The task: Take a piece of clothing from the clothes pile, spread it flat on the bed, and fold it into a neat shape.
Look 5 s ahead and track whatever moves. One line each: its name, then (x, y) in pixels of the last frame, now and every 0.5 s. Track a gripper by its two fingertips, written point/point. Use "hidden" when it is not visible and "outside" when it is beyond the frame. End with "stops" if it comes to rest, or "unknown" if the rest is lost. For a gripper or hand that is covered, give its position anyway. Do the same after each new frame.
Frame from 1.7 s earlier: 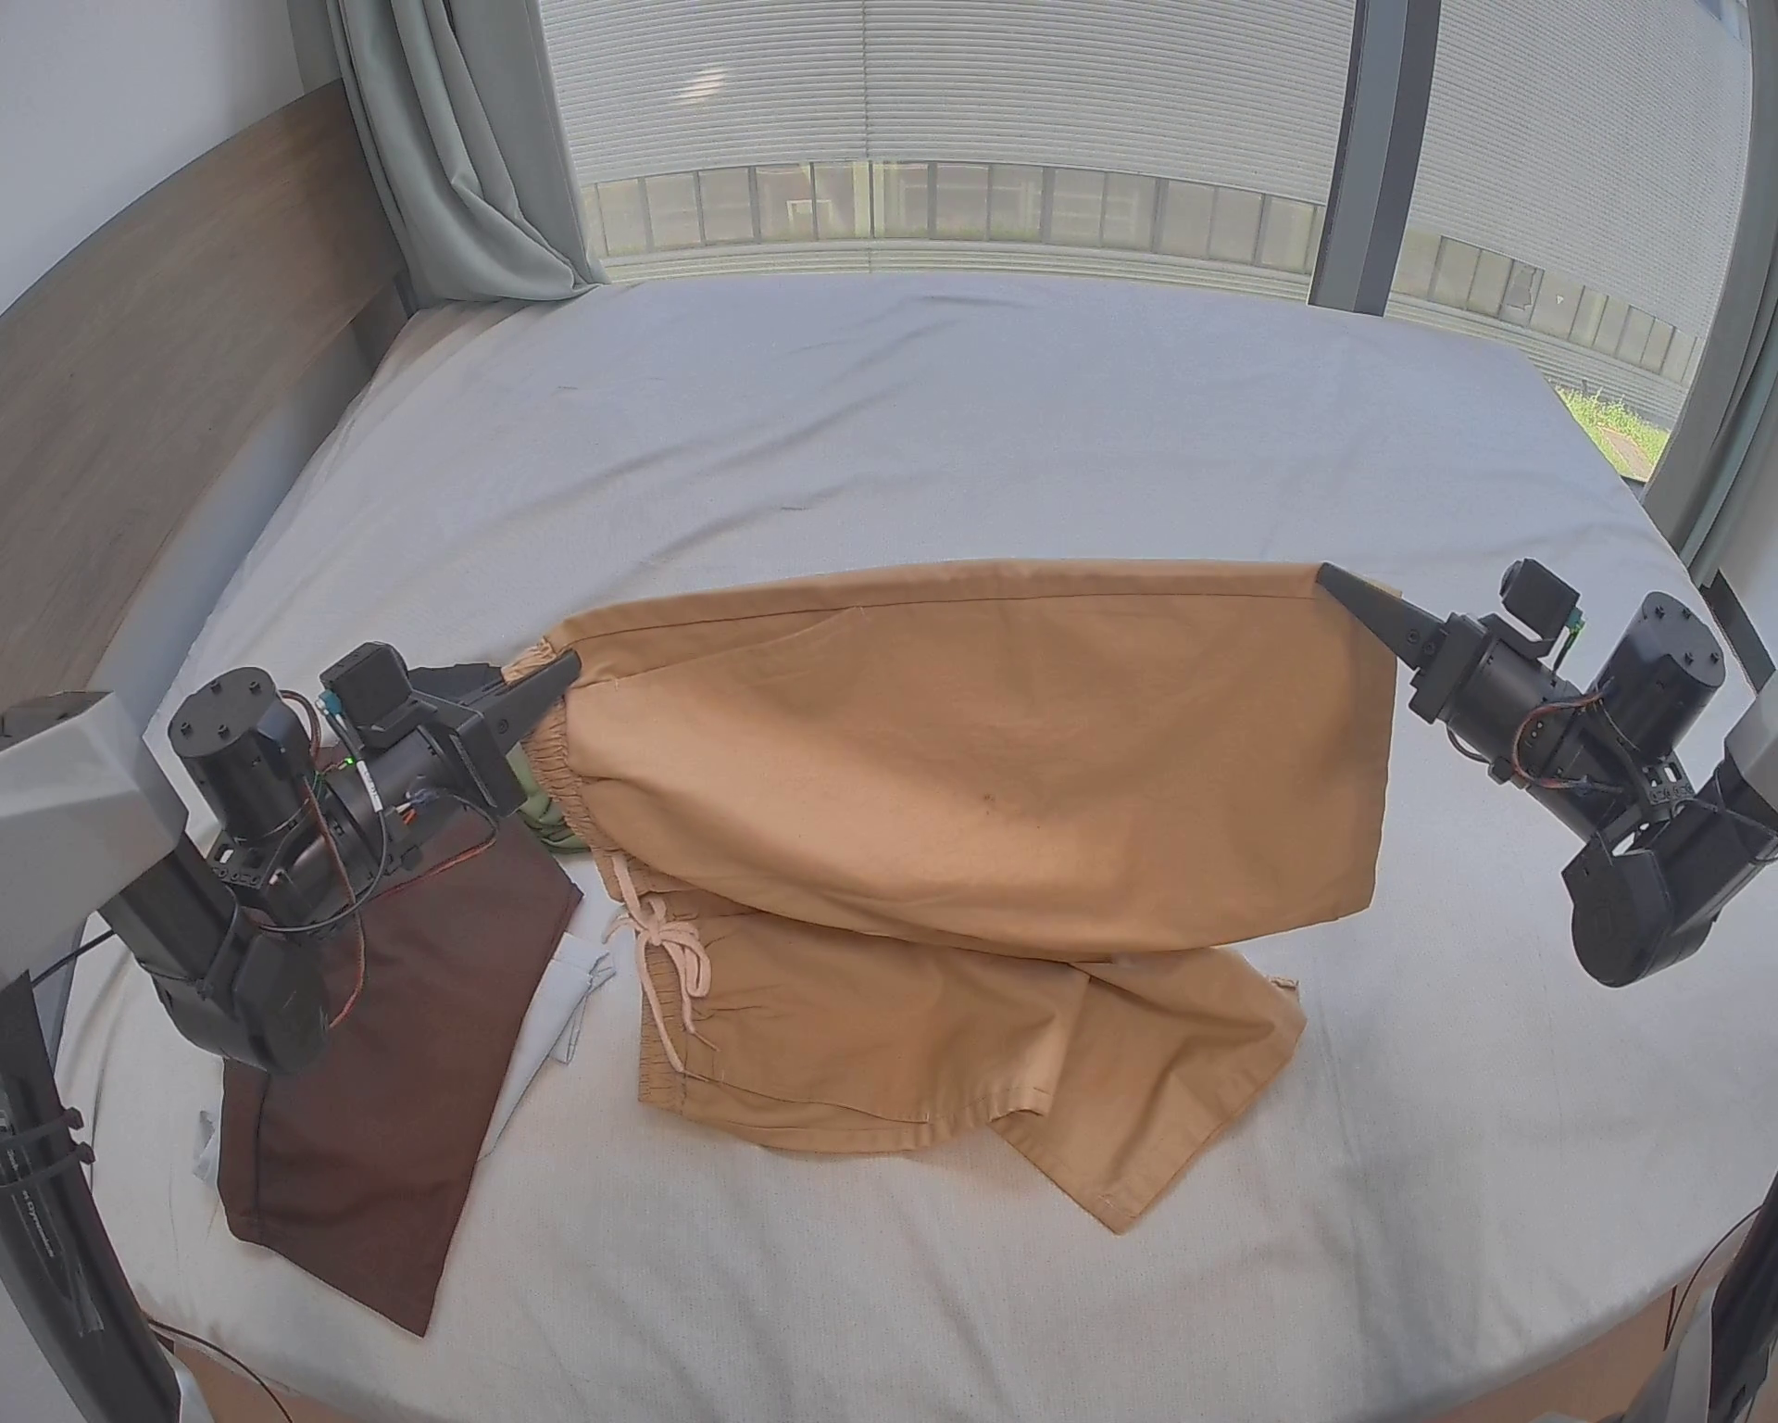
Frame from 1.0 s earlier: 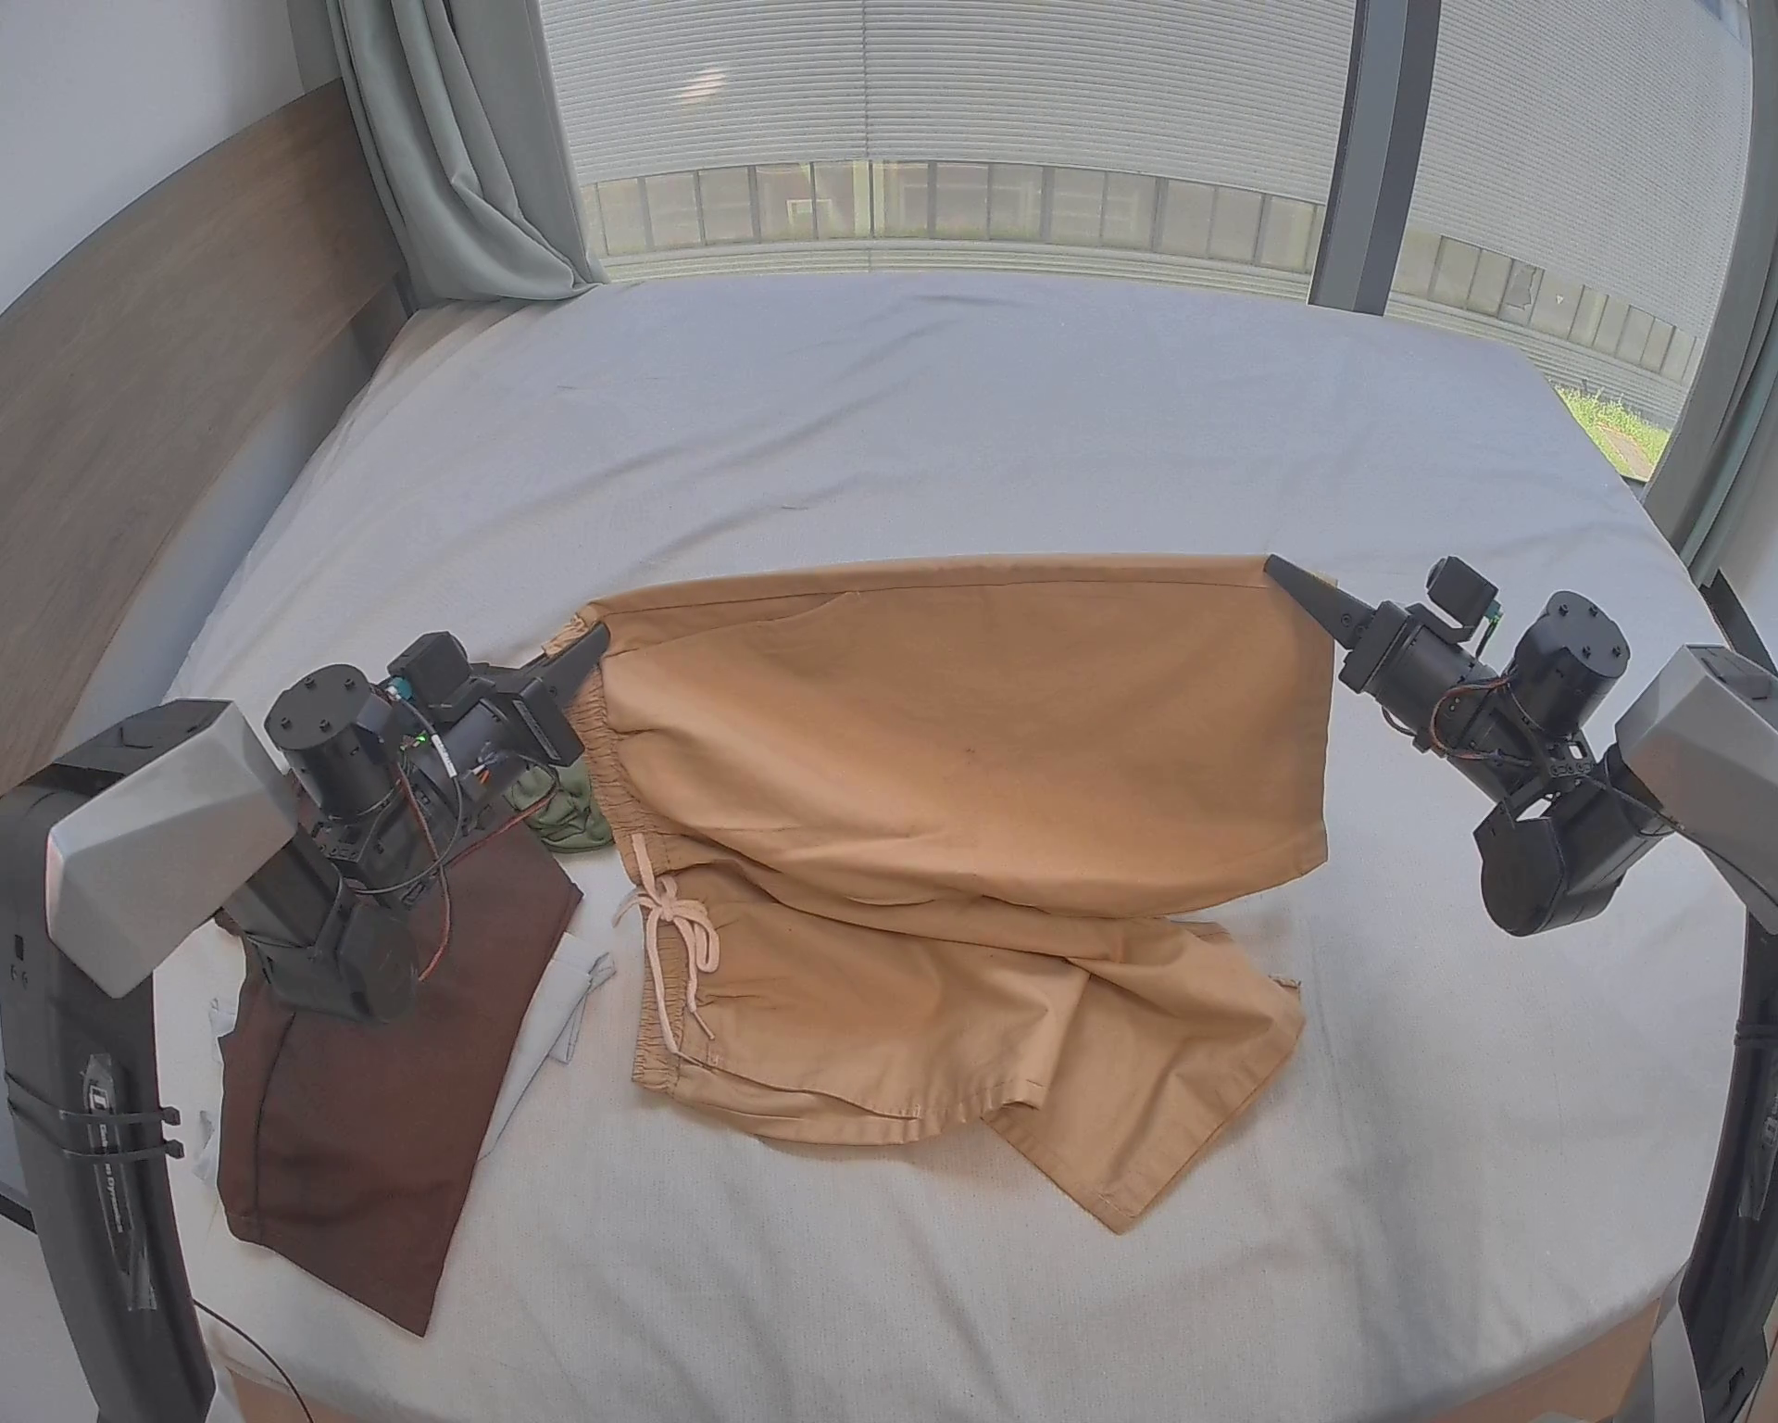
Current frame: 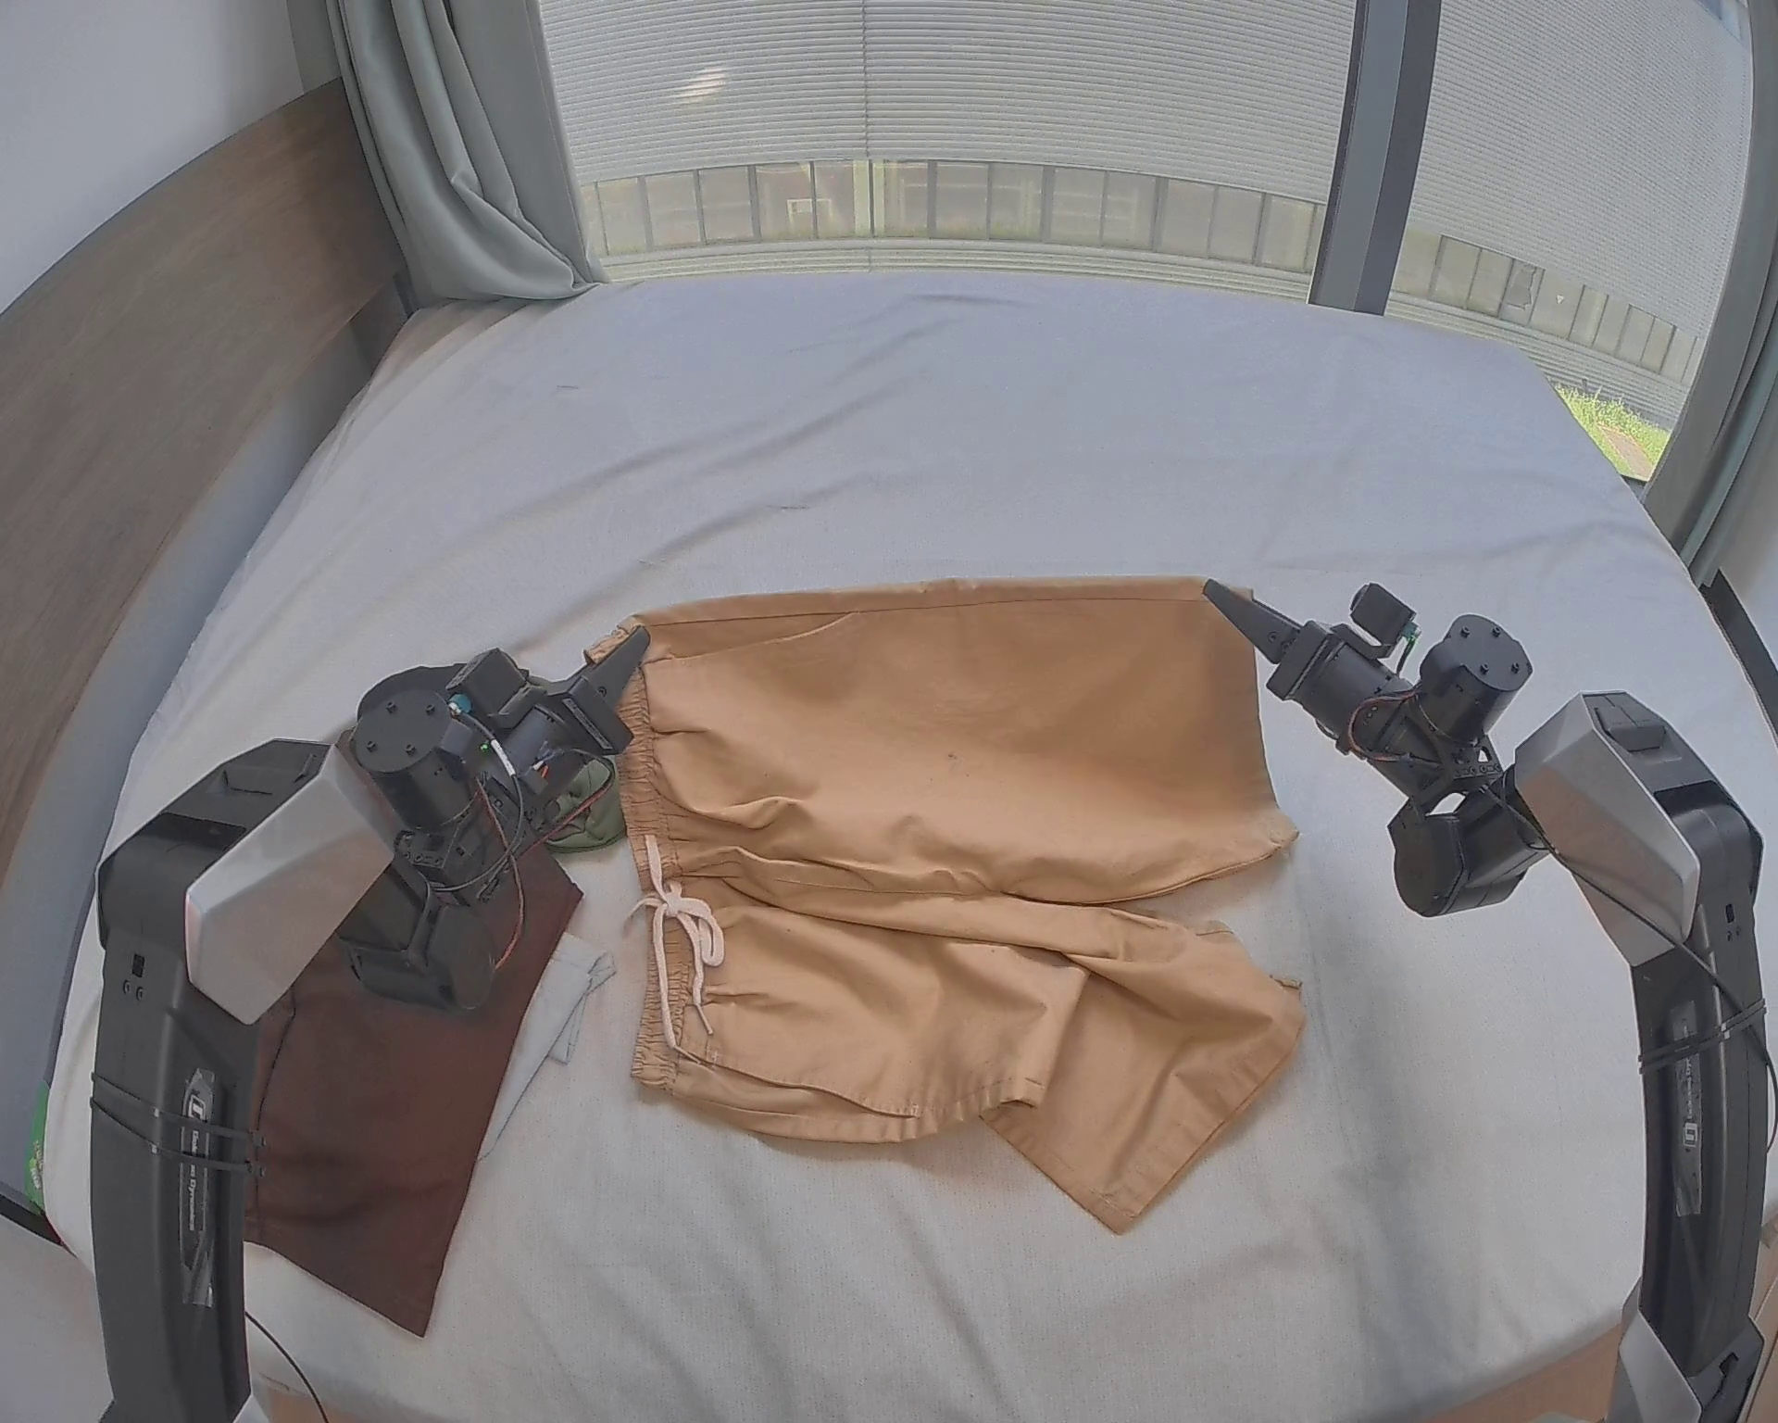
tan drawstring shorts: (956, 862) (952, 889) stops
robot's left gripper: (640, 642)/(647, 640) (625, 695)/(691, 663) (582, 800)/(651, 760) (558, 893)/(628, 893) (567, 949)/(640, 956) (576, 968)/(650, 975) stops
robot's right gripper: (1211, 584)/(1224, 587) (1192, 634)/(1236, 644) (1213, 708)/(1261, 715) (1248, 822)/(1301, 816) (1258, 870)/(1320, 872) (1254, 934)/(1317, 940) (1259, 973)/(1320, 990) (1246, 991)/(1302, 1024) (1240, 939)/(1290, 986) (1272, 943)/(1275, 946) (1277, 857)/(1279, 860)

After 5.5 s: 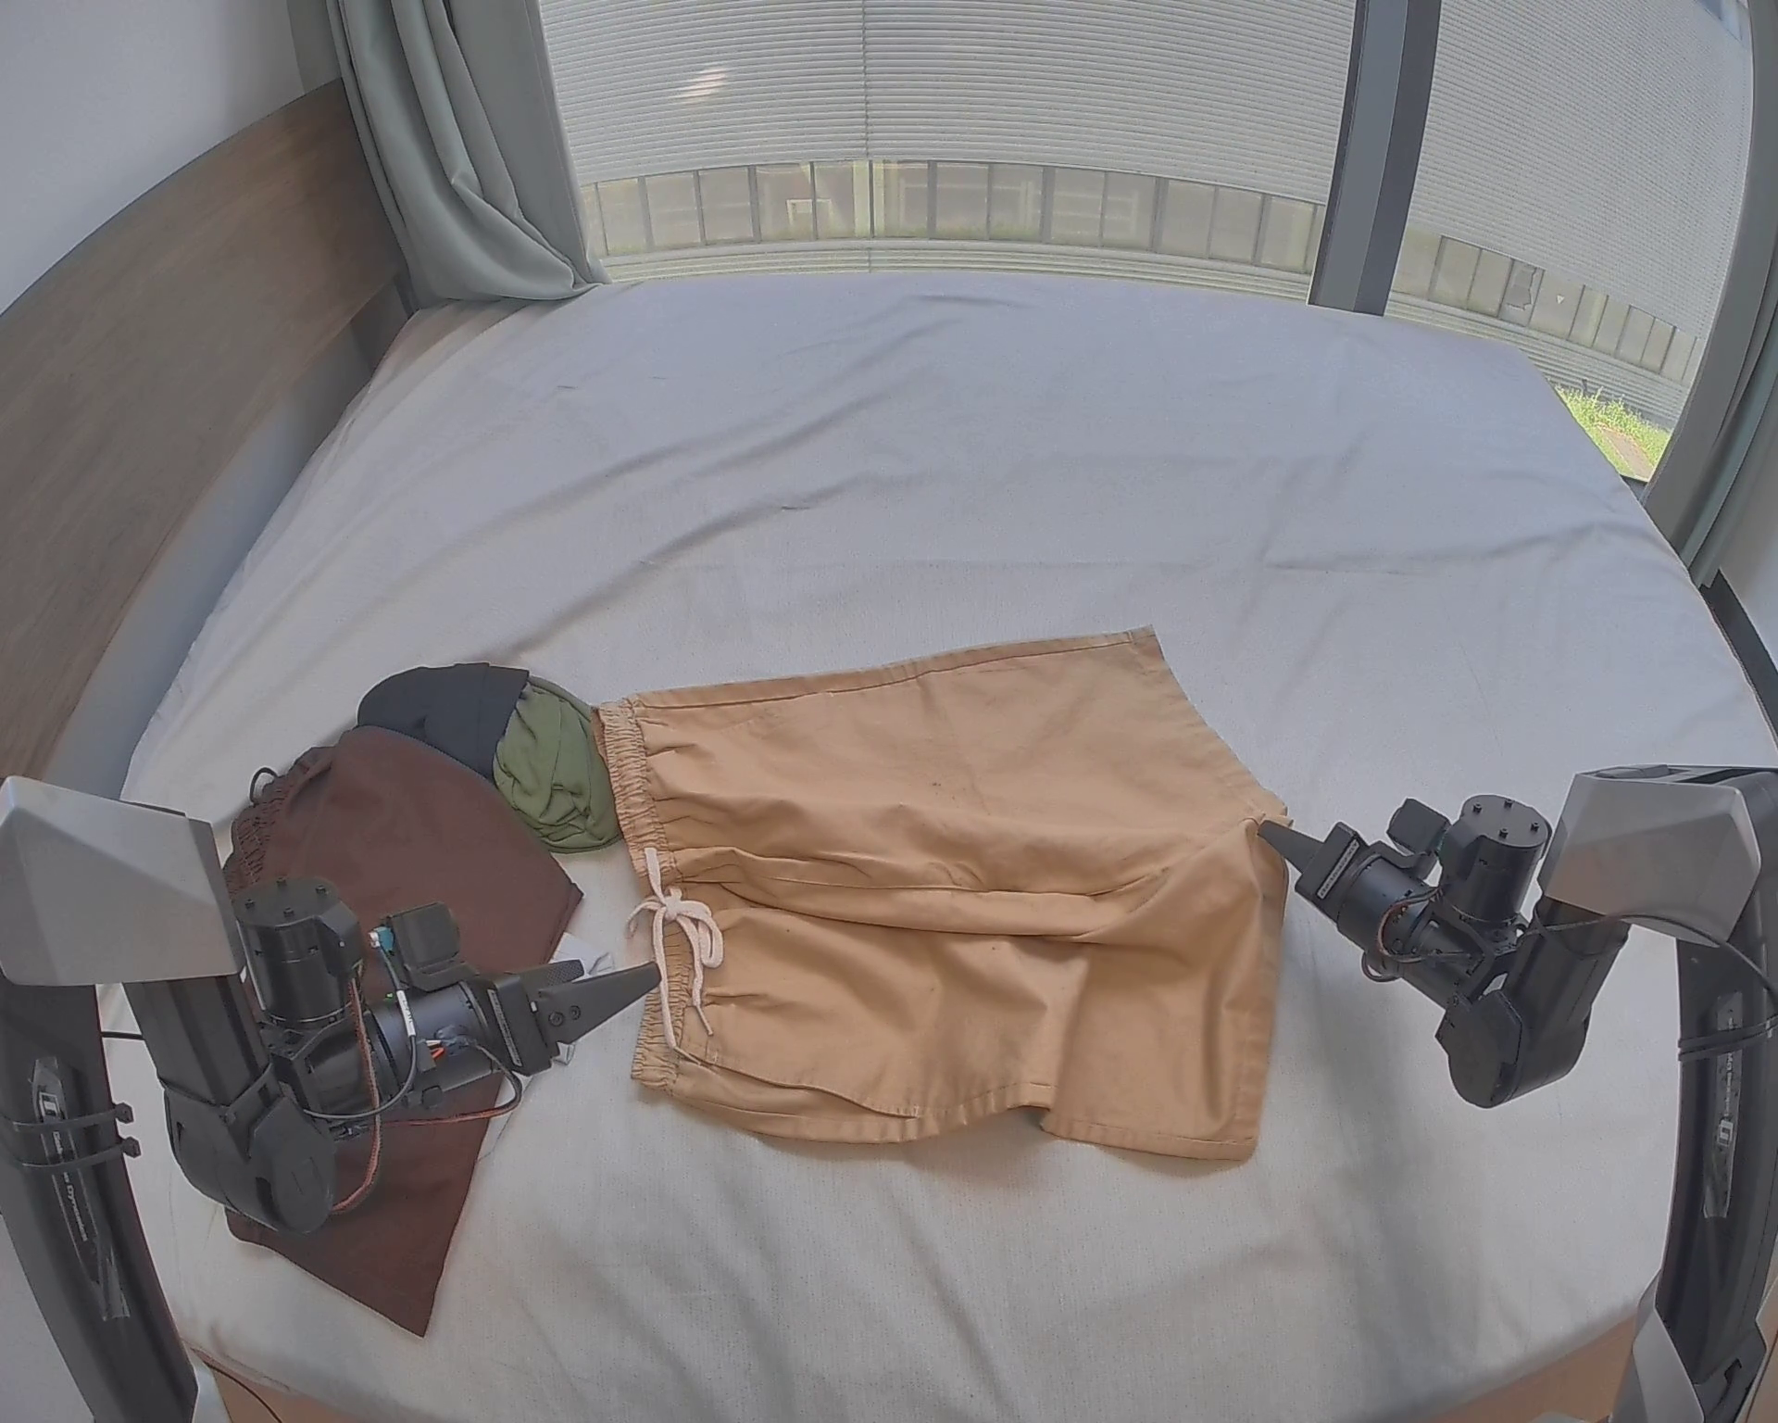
robot's left gripper: (582, 969)/(656, 977) (581, 967)/(655, 974) (582, 966)/(656, 973) (585, 970)/(659, 977) (593, 1001)/(667, 1007) (618, 1039)/(691, 1043) (638, 1062)/(712, 1060) (665, 1056)/(690, 1055) (662, 1079)/(668, 1079) stops
robot's right gripper: (1265, 824)/(1268, 826) (1265, 810)/(1268, 812) (1237, 804)/(1276, 831) (1229, 893)/(1295, 905) (1224, 981)/(1290, 970) (1213, 982)/(1281, 966) (1213, 980)/(1280, 964) (1214, 985)/(1281, 969) (1216, 1016)/(1284, 995) (1224, 1082)/(1294, 1058) (1212, 1115)/(1282, 1094)

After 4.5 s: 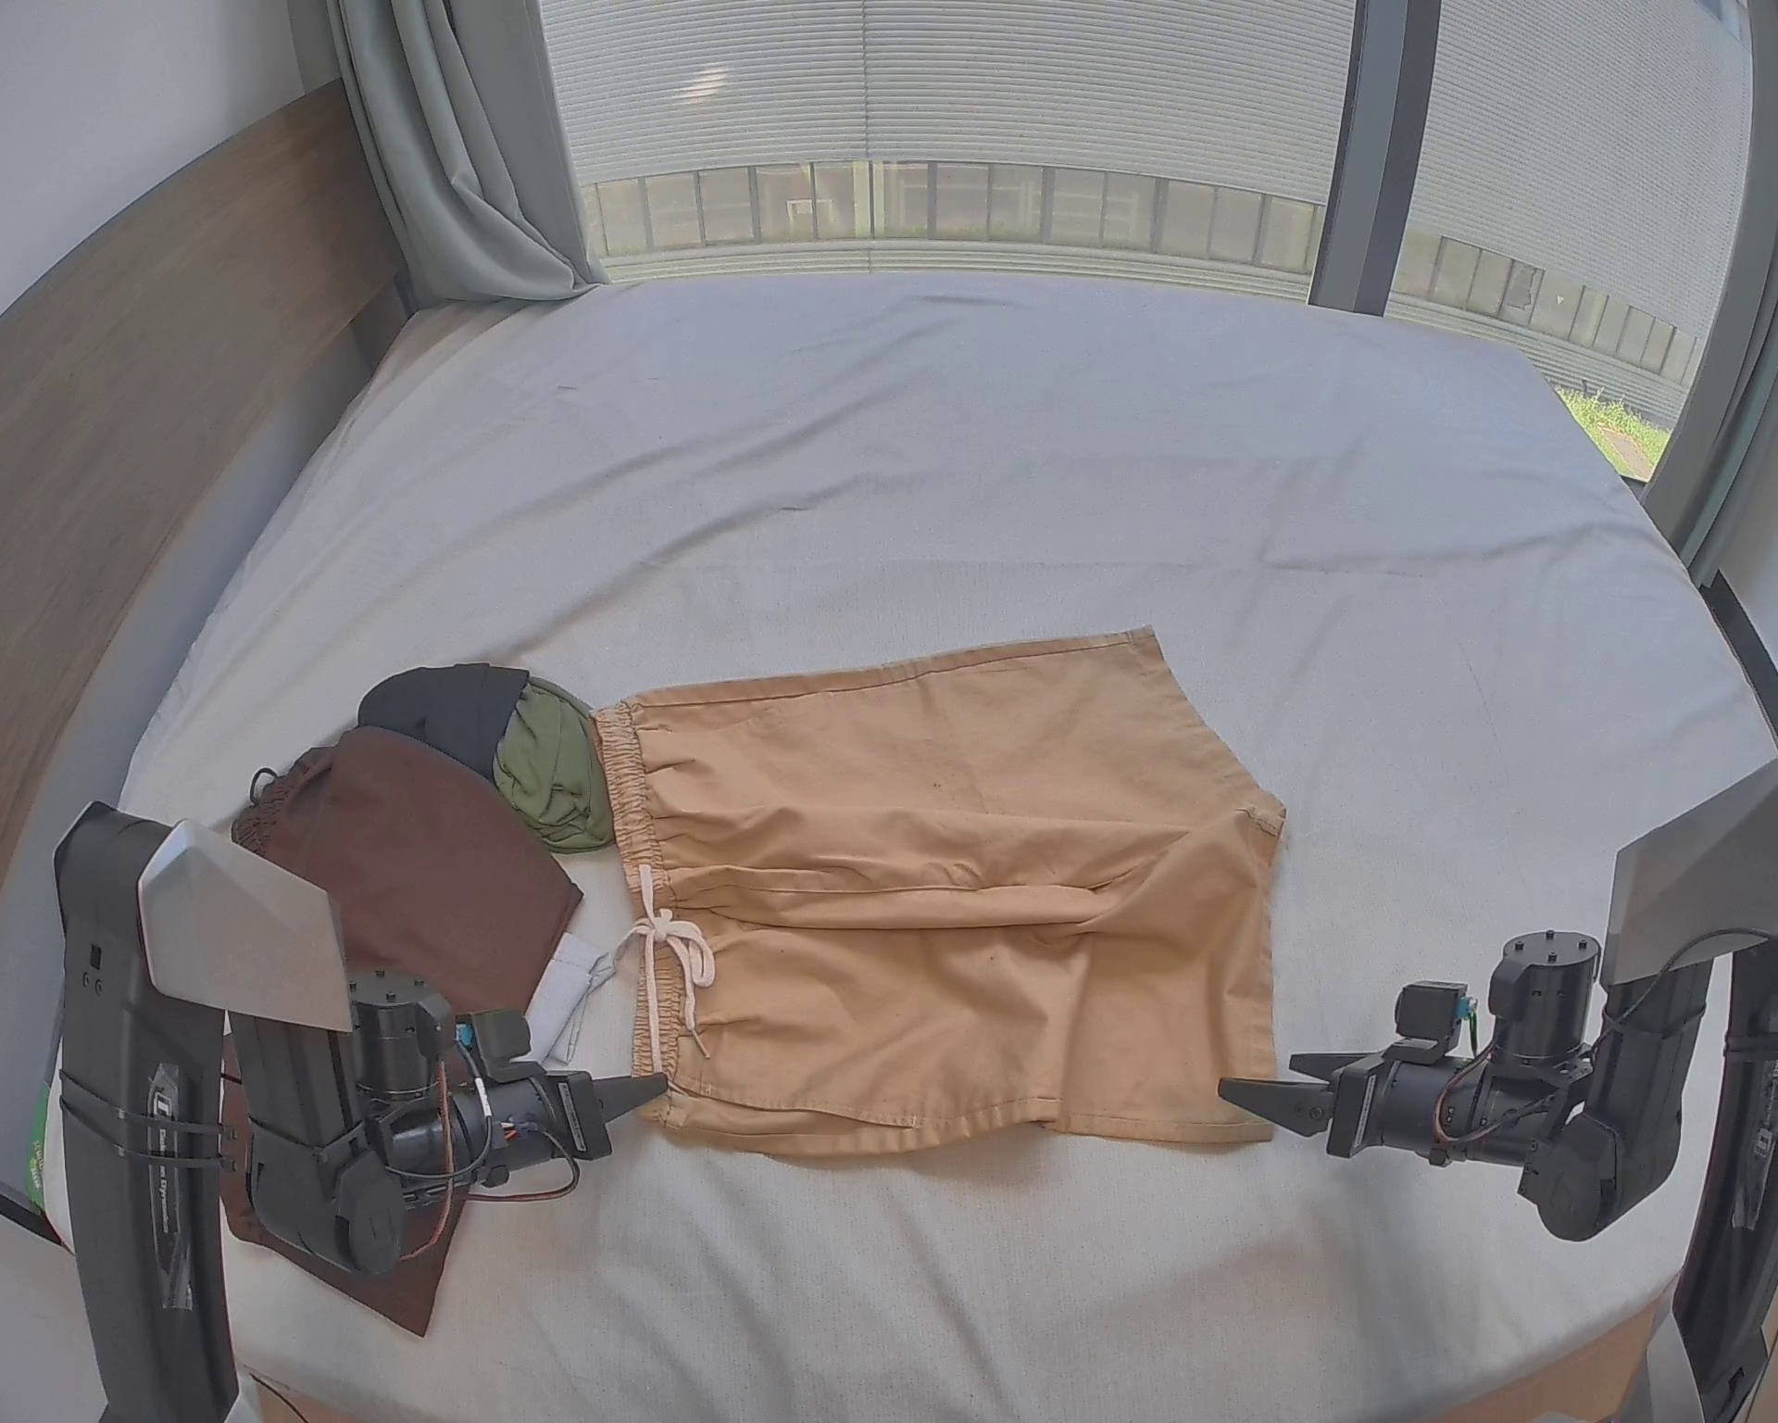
tan drawstring shorts: (953, 900) (953, 900) (953, 900) (953, 900) (954, 900) (957, 902) (955, 913) (950, 935) stops
robot's left gripper: (658, 1086)/(665, 1086) (658, 1083)/(664, 1083) (658, 1081)/(665, 1081) (660, 1078)/(665, 1078) (659, 1078)/(665, 1078) (659, 1078)/(665, 1078) (646, 1097)/(652, 1097) (606, 1135)/(612, 1137) (611, 1143)/(617, 1144) (589, 1134)/(653, 1152) (606, 1135)/(651, 1148)
robot's right gripper: (1224, 1082)/(1294, 1058) (1212, 1115)/(1282, 1094) (1194, 1132)/(1260, 1118) (1200, 1123)/(1261, 1106) (1214, 1110)/(1261, 1096) (1249, 1104)/(1251, 1103) (1272, 1123)/(1275, 1122) (1293, 1154)/(1297, 1153) (1309, 1173)/(1313, 1172) (1273, 1192)/(1334, 1160) (1267, 1193)/(1332, 1158)

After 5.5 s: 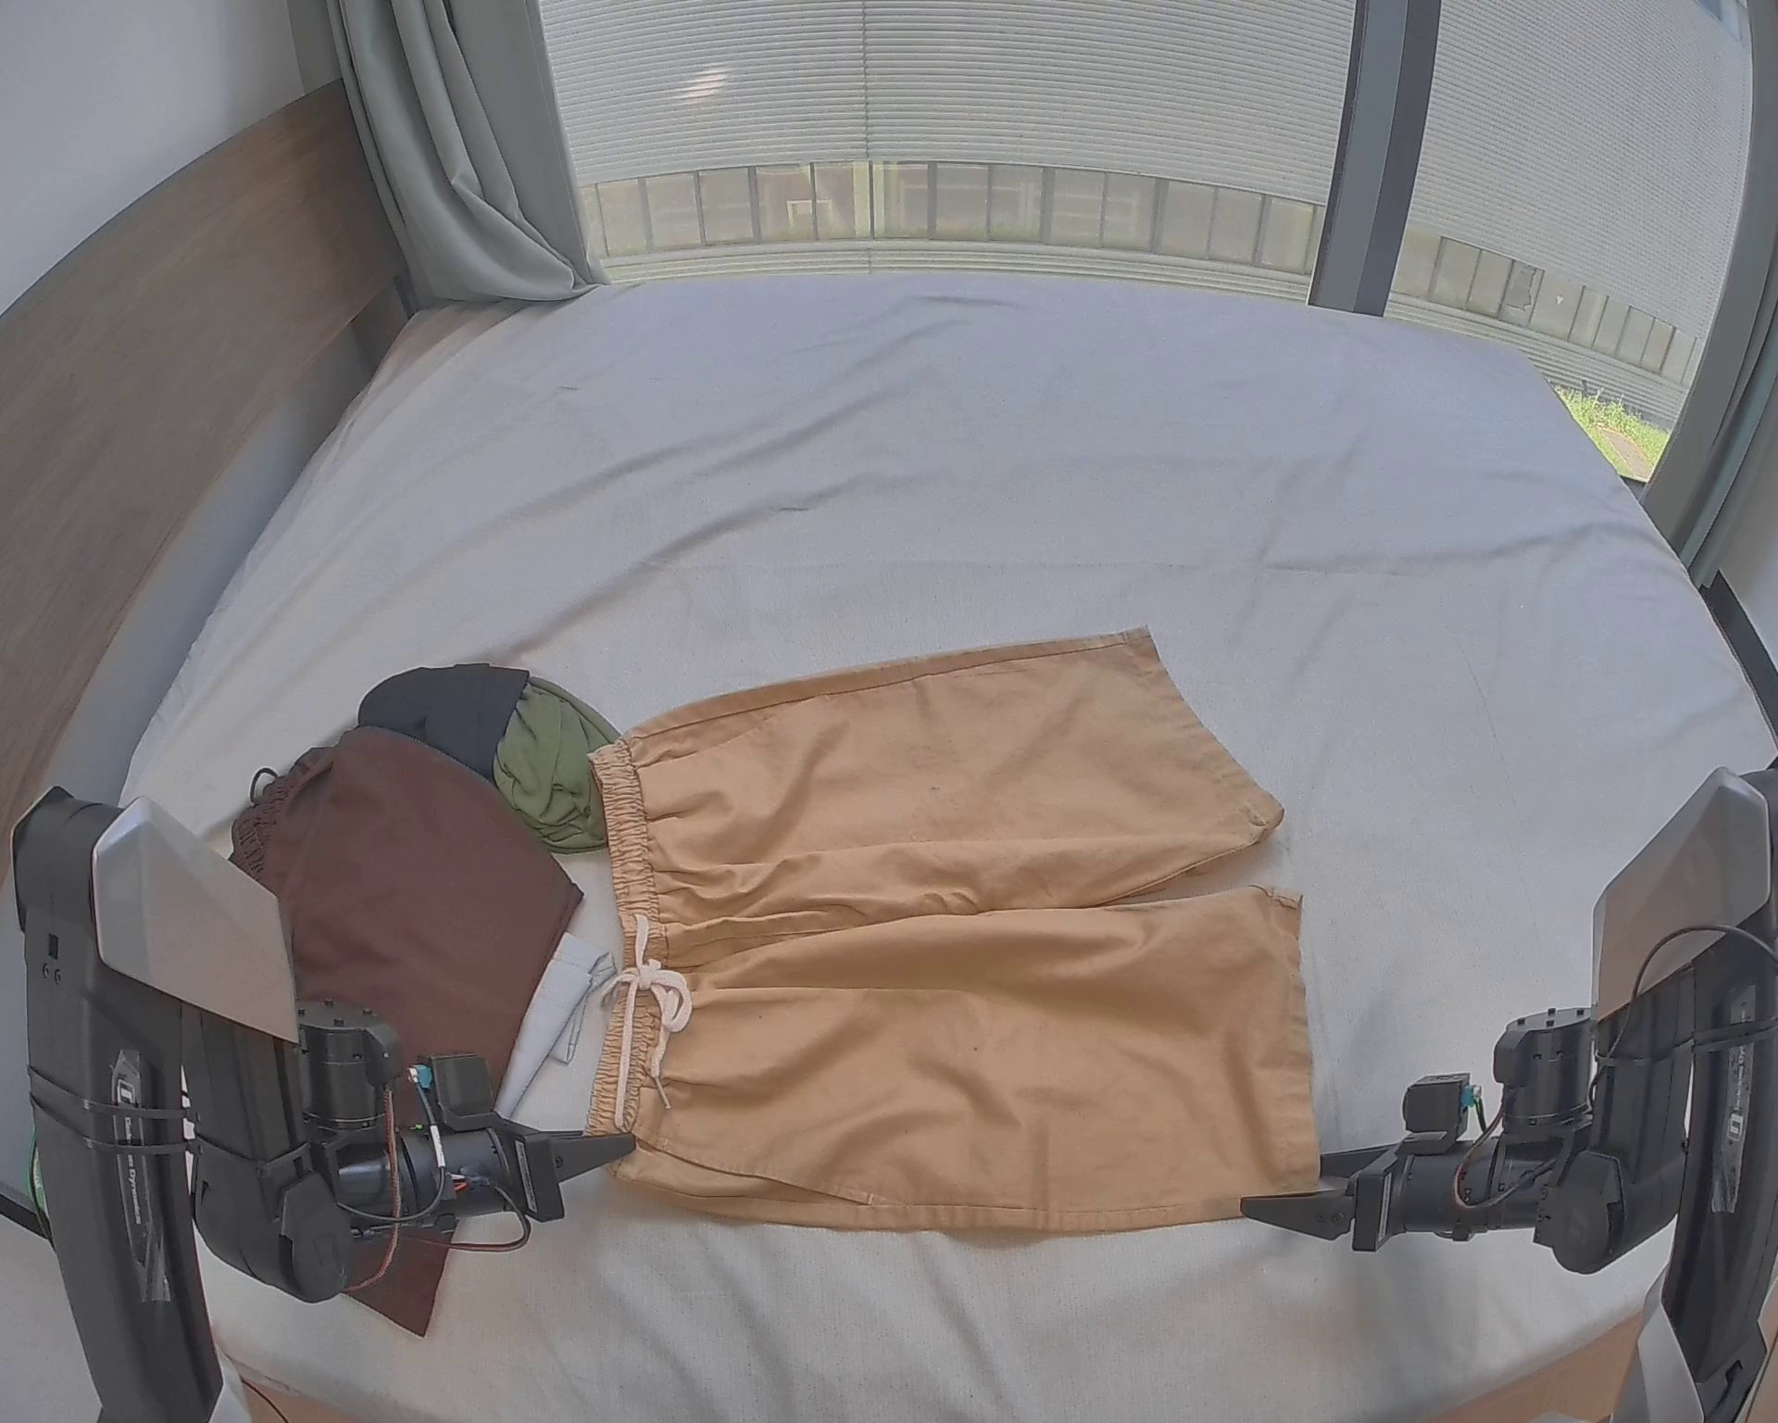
tan drawstring shorts: (950, 948) (950, 948) (950, 948) (953, 967) (951, 964) (950, 953) (951, 936) (954, 934) (953, 933) (947, 916) (941, 885)
robot's left gripper: (626, 1144)/(632, 1146) (626, 1146)/(632, 1147) (627, 1151)/(633, 1153) (615, 1183)/(621, 1185) (615, 1183)/(620, 1186) (623, 1098)/(628, 1100) (615, 1044)/(620, 1044) (601, 1016)/(606, 1016) (599, 1008)/(603, 1008) (596, 1000)/(600, 999) (588, 965)/(593, 963)
robot's right gripper: (1246, 1202)/(1310, 1164) (1245, 1197)/(1296, 1167) (1276, 1187)/(1280, 1185) (1287, 1201)/(1291, 1198) (1293, 1188)/(1296, 1185) (1301, 1111)/(1305, 1108) (1318, 1065)/(1321, 1062) (1314, 1090)/(1317, 1086) (1308, 1134)/(1311, 1130) (1322, 1070)/(1325, 1066) (1332, 943)/(1335, 940)

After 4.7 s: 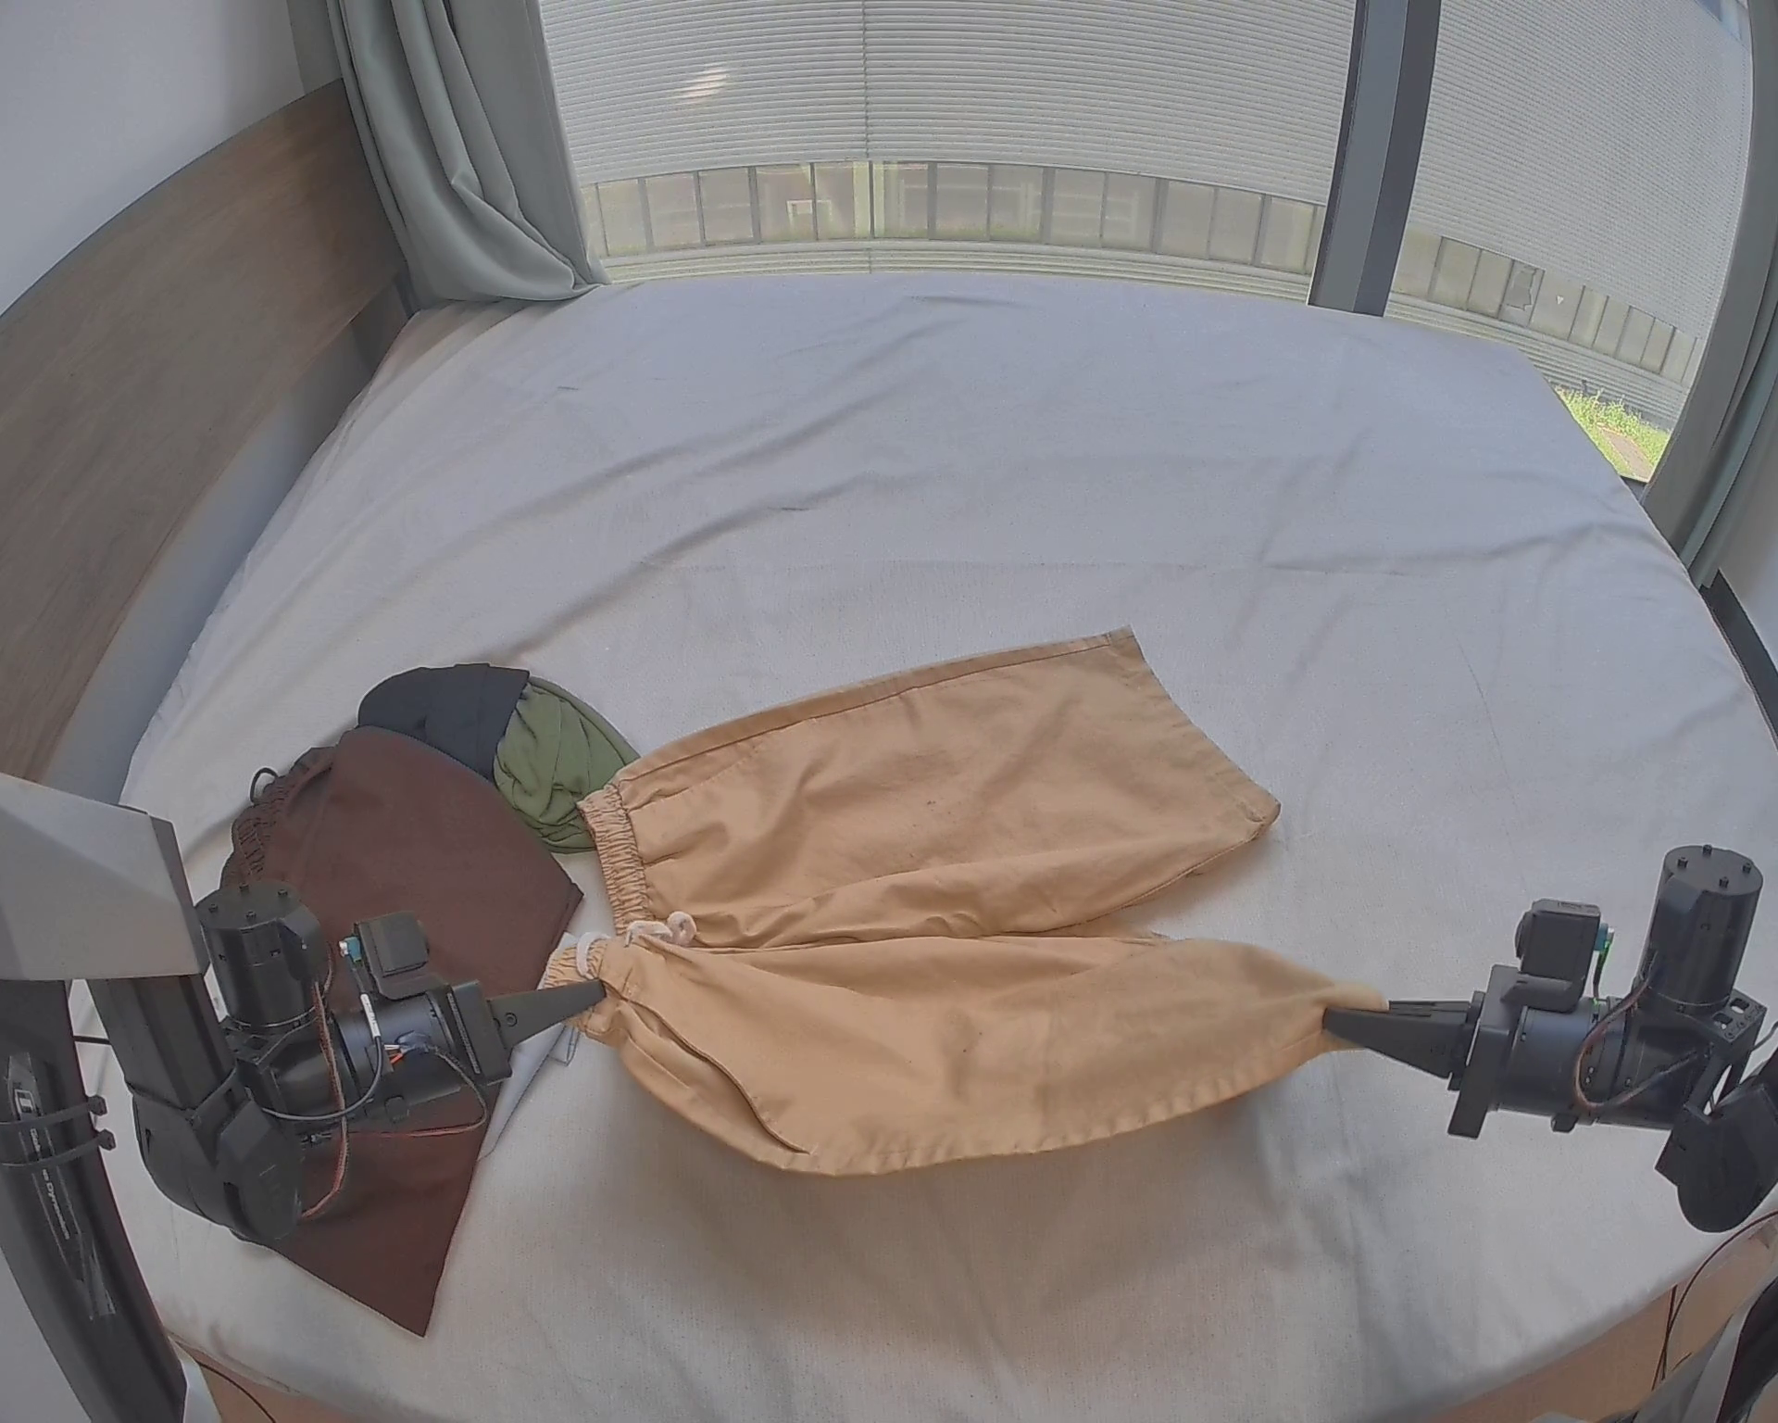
tan drawstring shorts: (944, 909) (939, 870) (947, 839) (945, 832) (946, 825) (956, 813) (959, 801) (955, 796) (949, 800) (943, 805) (934, 806)
robot's left gripper: (595, 993)/(600, 992) (585, 940)/(589, 937) (580, 907)/(584, 904) (580, 889)/(584, 885) (580, 873)/(584, 870) (573, 841)/(577, 836) (575, 827)/(578, 822) (569, 806)/(573, 801) (581, 817)/(585, 812) (592, 821)/(596, 816) (599, 824)/(603, 819)
robot's right gripper: (1329, 1012)/(1331, 1008) (1337, 904)/(1340, 902) (1338, 830)/(1341, 829) (1321, 791)/(1325, 790) (1309, 759)/(1312, 759) (1299, 674)/(1302, 674) (1272, 625)/(1275, 626) (1246, 596)/(1250, 597) (1225, 612)/(1228, 614) (1203, 616)/(1206, 617) (1187, 635)/(1190, 636)

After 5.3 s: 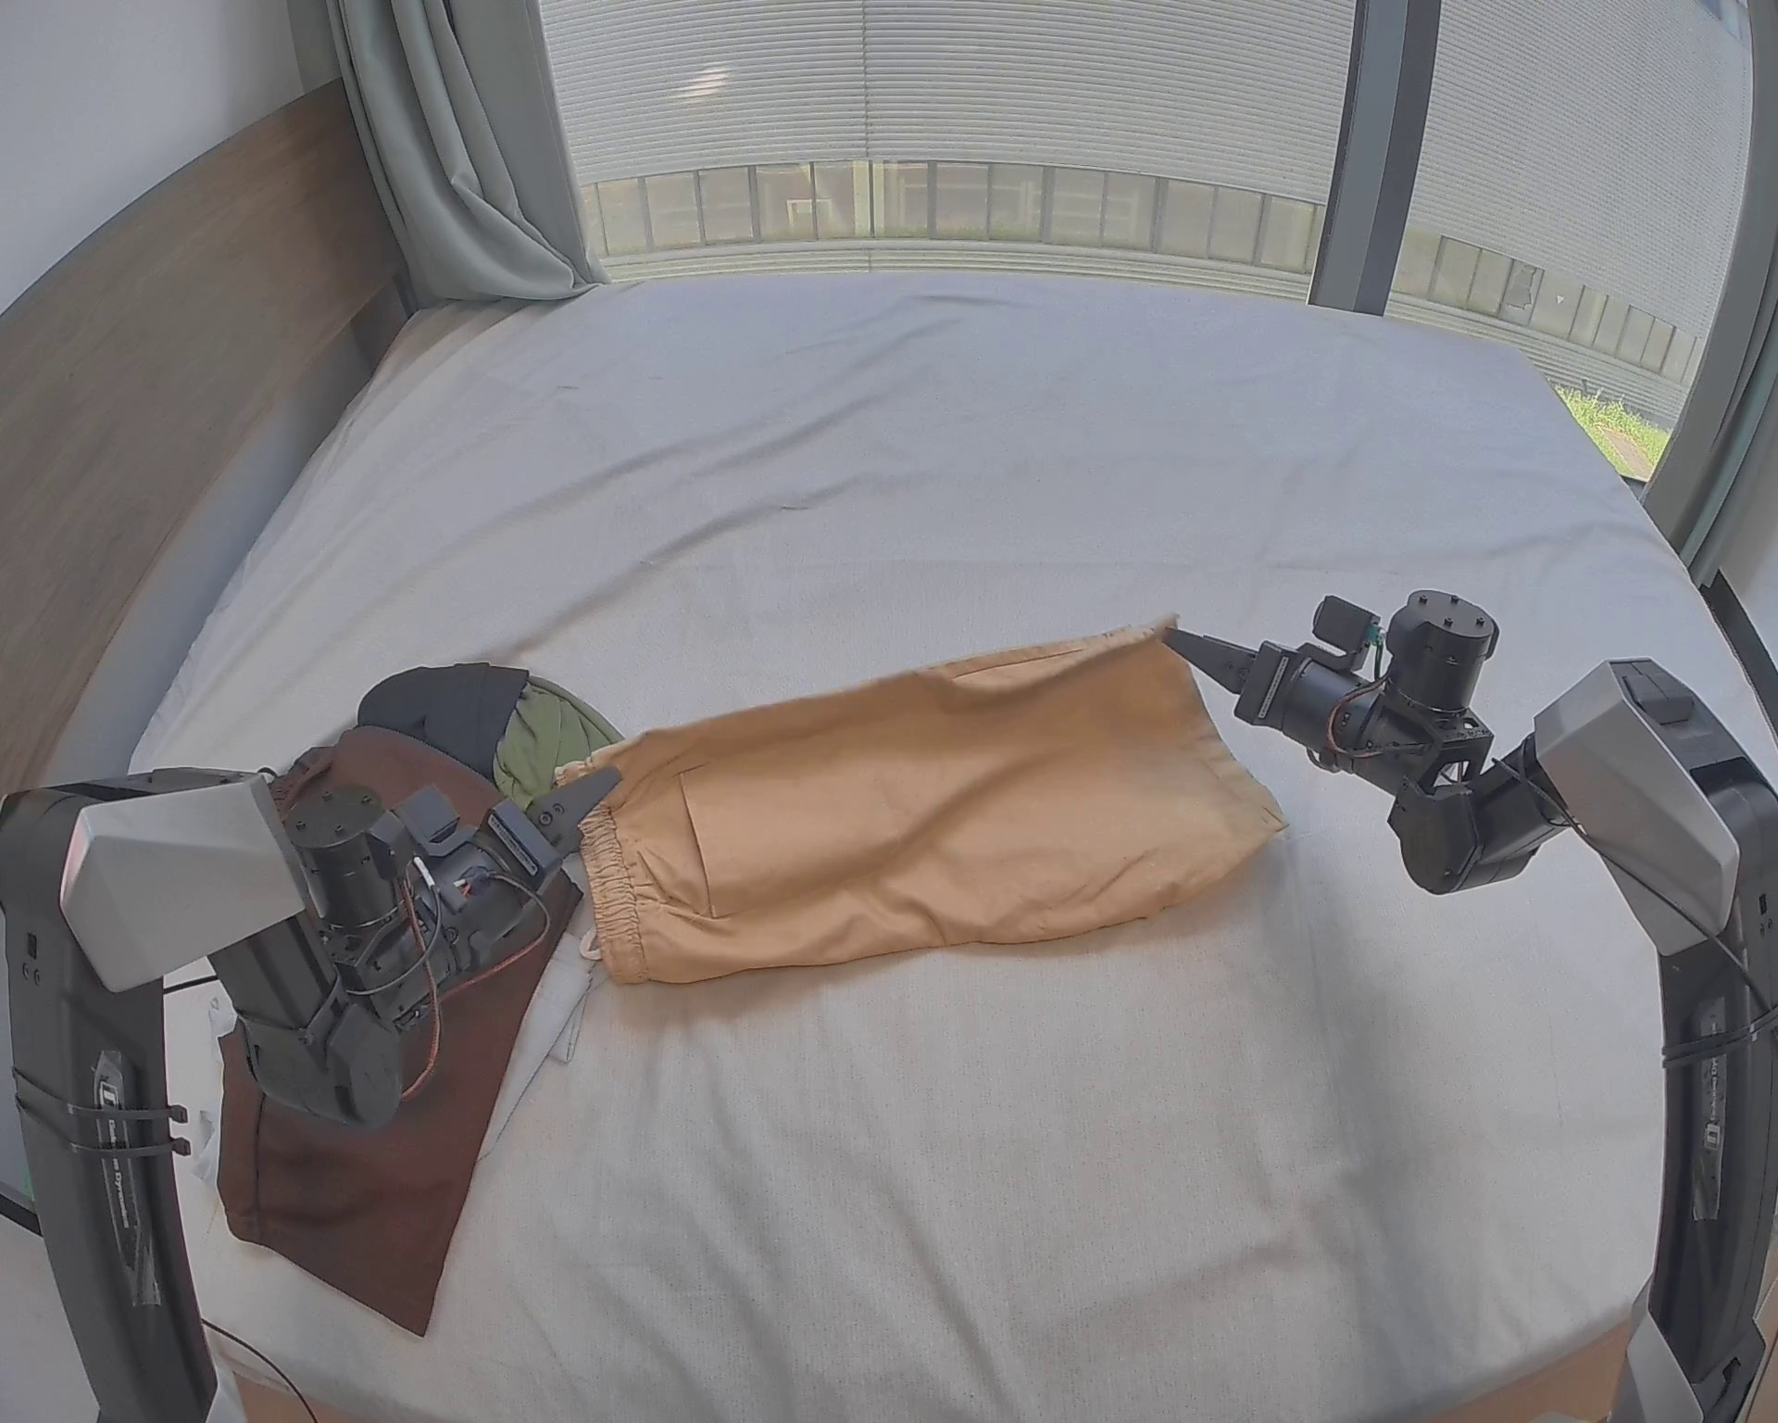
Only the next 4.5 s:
robot's left gripper: (579, 834)/(617, 780) (564, 815)/(609, 746) (561, 807)/(605, 737) (573, 801)/(628, 745) (553, 786)/(636, 774) (529, 777)/(628, 796) (524, 776)/(628, 809) stops
robot's right gripper: (1169, 631)/(1207, 639) (1161, 650)/(1221, 662) (1127, 693)/(1191, 700) (1118, 746)/(1177, 744) (1111, 803)/(1171, 796) (1089, 835)/(1152, 825) (1083, 849)/(1146, 840) (1084, 894)/(1149, 888) (1083, 919)/(1149, 915) (1084, 924)/(1148, 922)

